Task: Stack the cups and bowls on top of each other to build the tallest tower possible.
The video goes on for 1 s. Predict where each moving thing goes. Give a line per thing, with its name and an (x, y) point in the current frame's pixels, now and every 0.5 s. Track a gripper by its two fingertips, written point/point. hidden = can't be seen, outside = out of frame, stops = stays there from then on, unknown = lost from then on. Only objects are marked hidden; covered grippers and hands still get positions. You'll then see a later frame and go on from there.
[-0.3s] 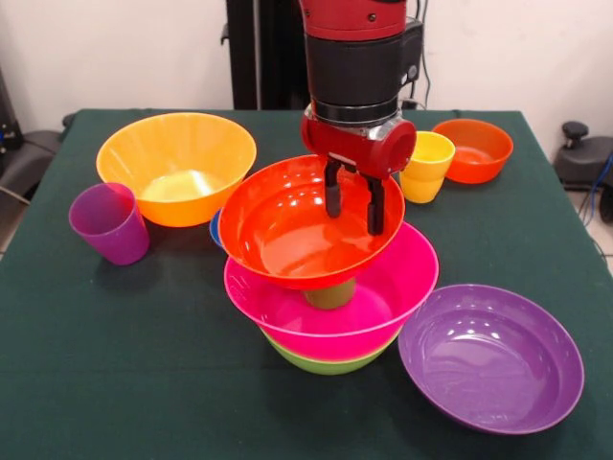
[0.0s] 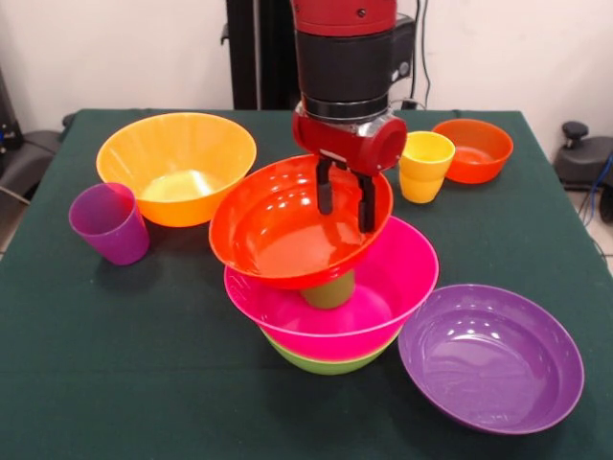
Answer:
large red-orange bowl: (301, 221) (298, 213) (286, 217)
gripper: (361, 229)/(331, 215) (352, 221)/(322, 208) (341, 217)/(311, 203)

